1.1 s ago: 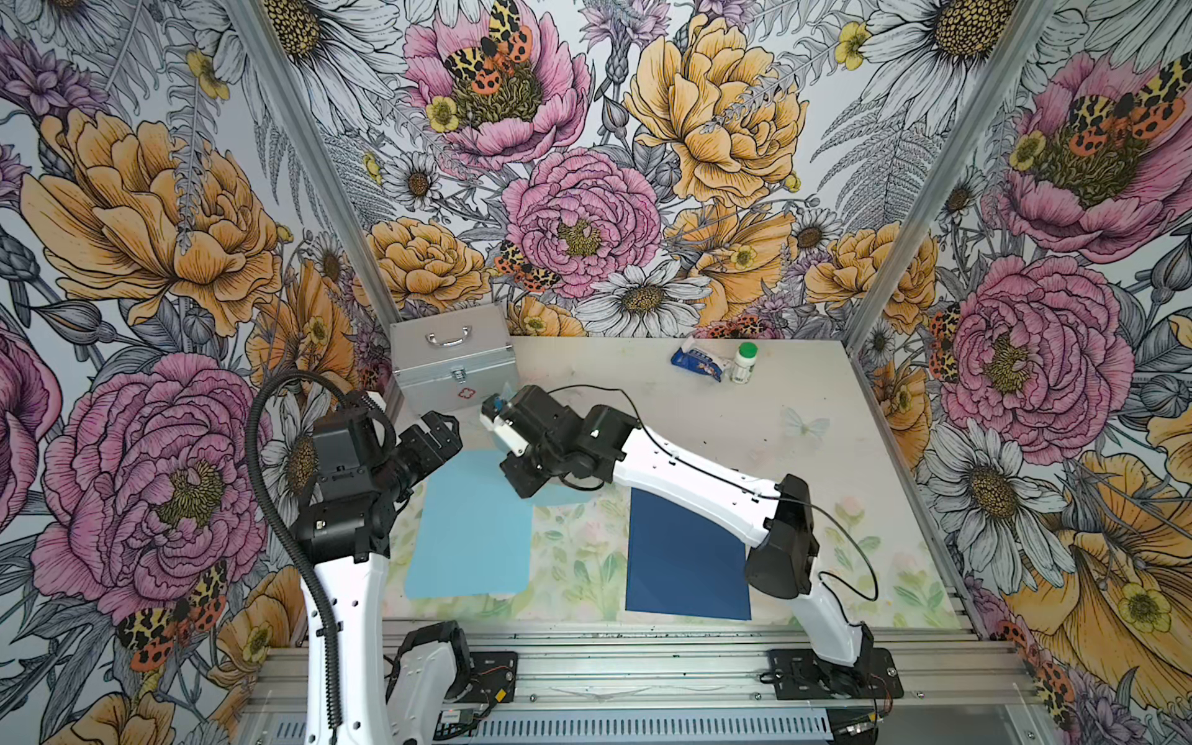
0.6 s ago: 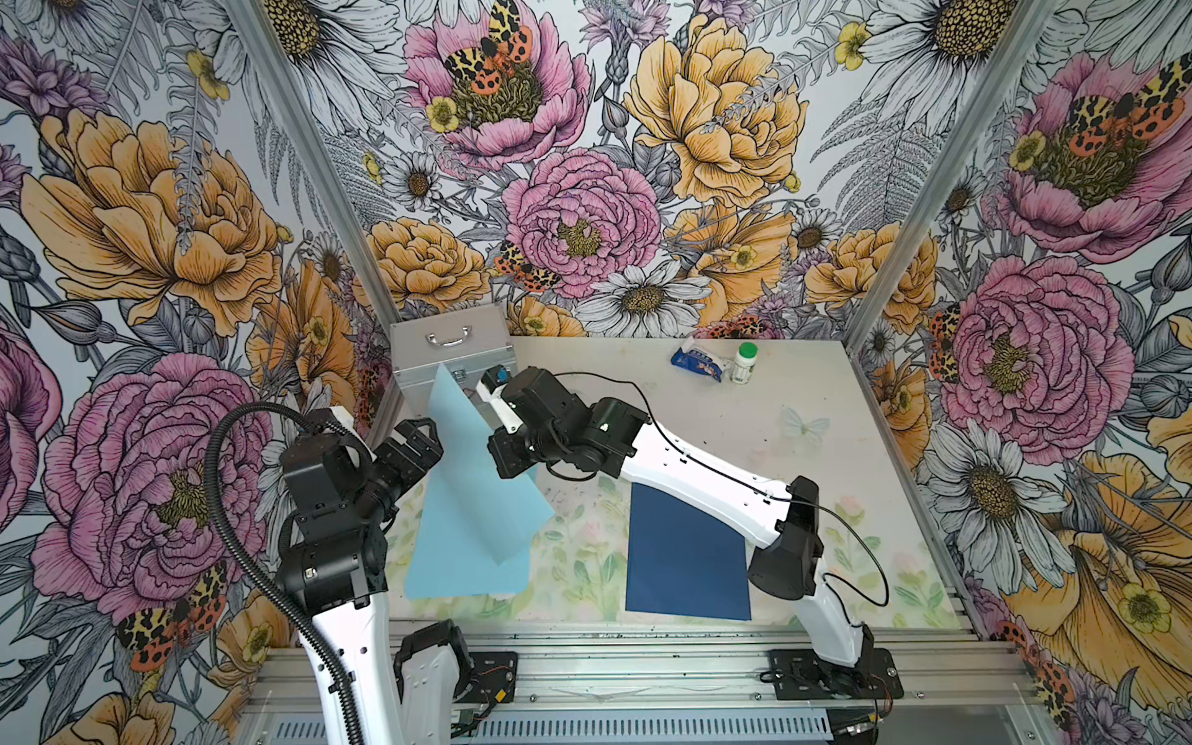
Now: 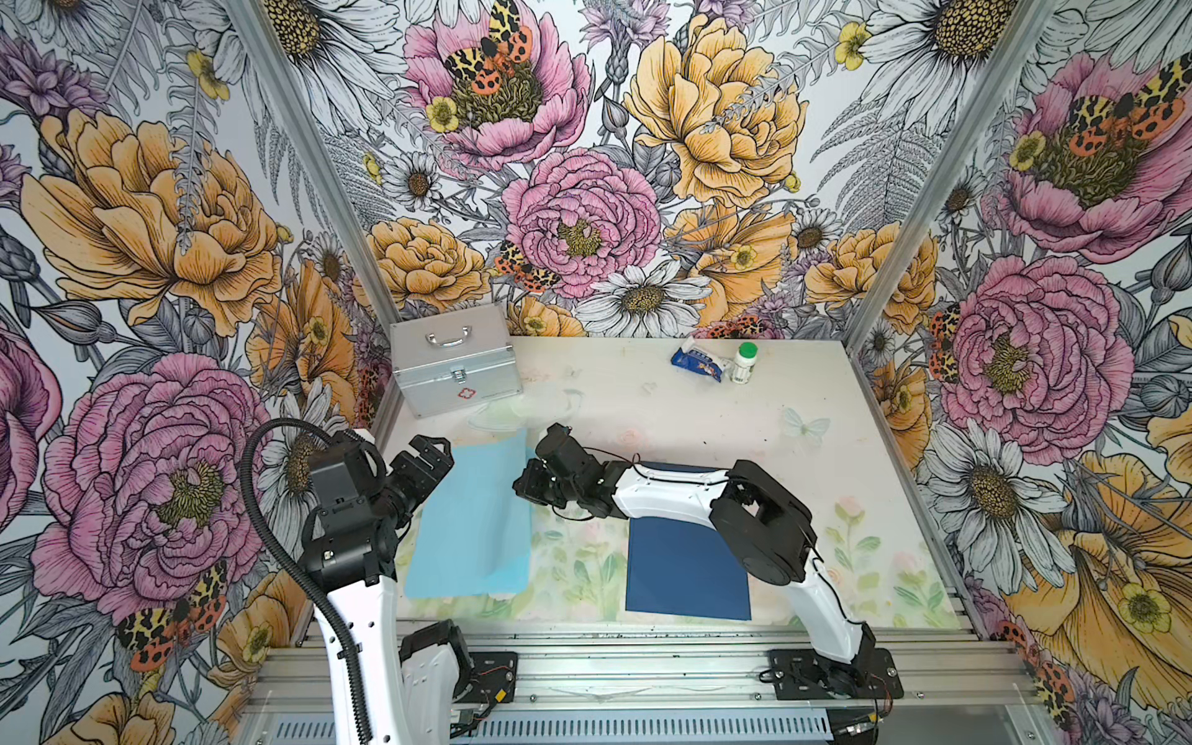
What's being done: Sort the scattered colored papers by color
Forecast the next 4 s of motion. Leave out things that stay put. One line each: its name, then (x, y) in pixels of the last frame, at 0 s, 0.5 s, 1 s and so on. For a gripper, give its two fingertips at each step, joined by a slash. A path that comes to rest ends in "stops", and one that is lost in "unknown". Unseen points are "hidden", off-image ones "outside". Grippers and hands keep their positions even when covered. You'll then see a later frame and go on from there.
robot's left gripper: (414, 483)/(446, 442) (442, 498)/(472, 458) (459, 505)/(489, 466) (474, 513)/(505, 477) (477, 512)/(506, 475) (473, 488)/(505, 453) (449, 403)/(494, 383) (429, 453)/(473, 434) (442, 450)/(489, 441)
robot's right gripper: (514, 486)/(514, 486) (500, 498)/(501, 498) (518, 507)/(518, 507) (519, 507)/(519, 507) (515, 498)/(527, 507) (598, 436)/(627, 451) (747, 403)/(797, 410) (791, 449)/(836, 459) (786, 451)/(829, 458)

